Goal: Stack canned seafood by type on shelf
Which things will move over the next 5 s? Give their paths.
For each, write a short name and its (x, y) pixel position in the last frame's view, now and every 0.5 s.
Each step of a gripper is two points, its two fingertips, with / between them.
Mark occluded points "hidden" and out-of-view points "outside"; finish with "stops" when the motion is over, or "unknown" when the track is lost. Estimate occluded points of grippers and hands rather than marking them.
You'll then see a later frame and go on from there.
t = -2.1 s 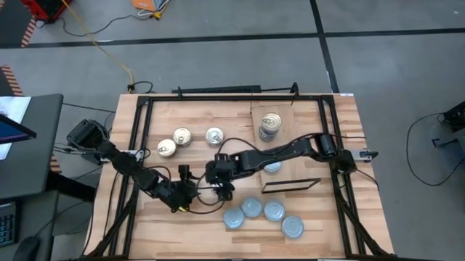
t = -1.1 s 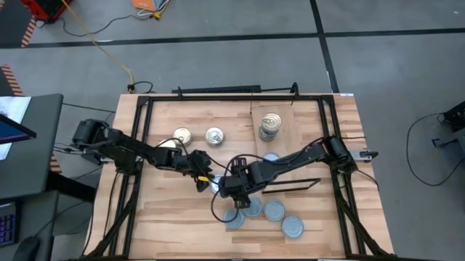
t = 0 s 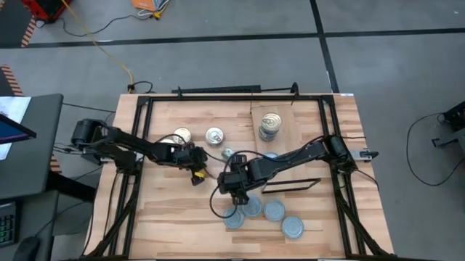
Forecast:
silver can with green label: (230, 159) (231, 154) (234, 151) (241, 154) (243, 158) (245, 160) (263, 163) (268, 163) stops
robot's left gripper: (206, 165)/(206, 165) (207, 159)/(208, 163) (197, 153)/(200, 162) (194, 160)/(196, 169) (194, 160)/(196, 169) (193, 161)/(194, 170) (193, 161)/(195, 170) (194, 160)/(196, 169) (194, 161)/(196, 170) (194, 160)/(196, 169) (187, 158)/(189, 165)
robot's right gripper: (232, 188)/(233, 172) (239, 178)/(240, 162) (234, 165)/(236, 149) (234, 160)/(239, 144) (240, 160)/(242, 152) (242, 162)/(243, 155) (261, 167)/(264, 161) (266, 160)/(268, 156) (269, 160)/(274, 156) (272, 153)/(280, 146) (270, 159)/(276, 149)

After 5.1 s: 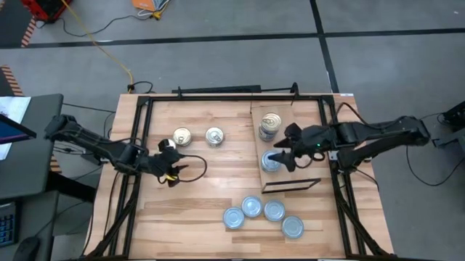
pull-tab can with blue label: (214, 136) (214, 136) (214, 136) (214, 136) (214, 136) (212, 138) (206, 141) (206, 141) (206, 141) (205, 143) (203, 145)
robot's left gripper: (186, 157)/(189, 164) (180, 161)/(183, 168) (185, 156)/(188, 164) (206, 142)/(207, 149) (214, 139)/(212, 146) (210, 145)/(210, 145) (207, 151)/(207, 151) (206, 149)/(206, 149) (205, 146)/(206, 152) (202, 153)/(202, 153) (201, 157)/(201, 157)
robot's right gripper: (268, 157)/(273, 146) (244, 160)/(248, 145) (244, 156)/(248, 140) (245, 147)/(247, 129) (260, 129)/(265, 113) (264, 126)/(270, 111) (263, 127)/(269, 112) (263, 130)/(268, 114) stops

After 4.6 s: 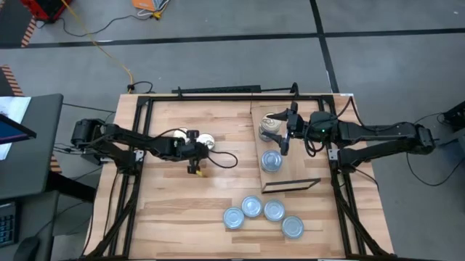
pull-tab can with blue label: (205, 143) (203, 146) hidden hidden hidden hidden hidden (251, 124) (266, 121) (271, 122) (272, 122)
robot's left gripper: (201, 153)/(201, 153) (201, 160)/(201, 160) (200, 170)/(200, 170) (219, 159)/(218, 167) (218, 156)/(208, 167) (208, 149)/(202, 154) (211, 145)/(206, 152) (243, 122)/(243, 131) (264, 112)/(266, 117) (271, 116)/(273, 120) (268, 116)/(271, 119)
robot's right gripper: (262, 132)/(267, 116) (262, 132)/(267, 116) (262, 132)/(267, 116) (263, 134)/(267, 118) (263, 135)/(267, 119) (263, 135)/(267, 119) (266, 135)/(270, 119) (285, 127)/(291, 112) stops

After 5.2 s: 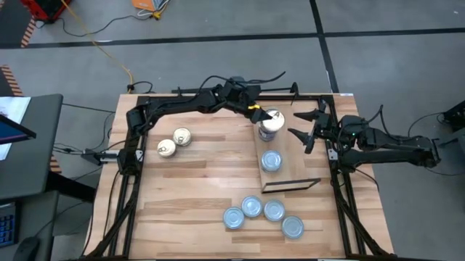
silver can with green label: (233, 218) (233, 218) (233, 218) (233, 218) (233, 218) (233, 218) (231, 212) (229, 203) (225, 193) (220, 186) (217, 178)
robot's left gripper: (268, 115)/(272, 119) (266, 111)/(270, 118) (259, 105)/(261, 120) (228, 151)/(227, 164) (223, 195)/(223, 205) (229, 203)/(230, 212) (226, 199)/(226, 203) (224, 193)/(224, 193) (224, 180)/(224, 180) (221, 176)/(221, 176) (216, 171)/(216, 171)

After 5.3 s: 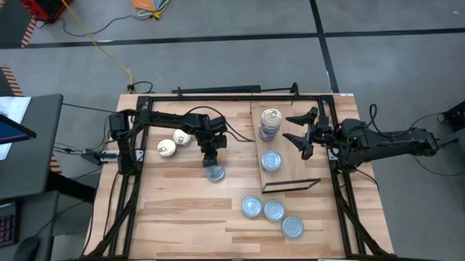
silver can with green label: (215, 173) (223, 166) (230, 161) (233, 161) (235, 159) (232, 159) (230, 160) (236, 162) (254, 164) (270, 162) (273, 158)
robot's left gripper: (215, 161)/(215, 161) (210, 150)/(210, 150) (217, 144)/(217, 149) (234, 146)/(236, 160) (235, 146)/(236, 159) (233, 147)/(235, 159) (229, 155)/(230, 166) (227, 156)/(227, 162) (252, 152)/(254, 157) (265, 161)/(266, 165) (266, 154)/(268, 157)
robot's right gripper: (283, 134)/(286, 118) (283, 134)/(286, 118) (281, 134)/(284, 118) (281, 134)/(284, 118) (280, 135)/(283, 119) (280, 135)/(283, 119) (281, 135)/(283, 119) (281, 135)/(283, 119) (287, 138)/(289, 122) (293, 146)/(293, 128) (294, 148)/(293, 130)

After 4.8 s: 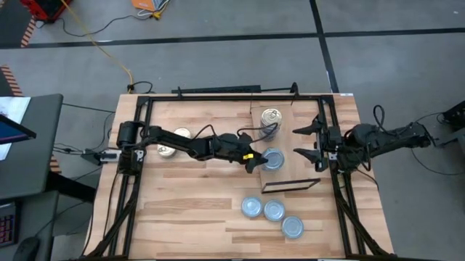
robot's left gripper: (265, 156)/(268, 160) (264, 155)/(267, 158) (265, 155)/(268, 160) (265, 155)/(268, 163) (263, 152)/(266, 161) (263, 155)/(266, 164) (246, 144)/(249, 157) (187, 138)/(190, 150) (180, 137)/(182, 148) (183, 140)/(183, 144) (184, 152)/(184, 152)

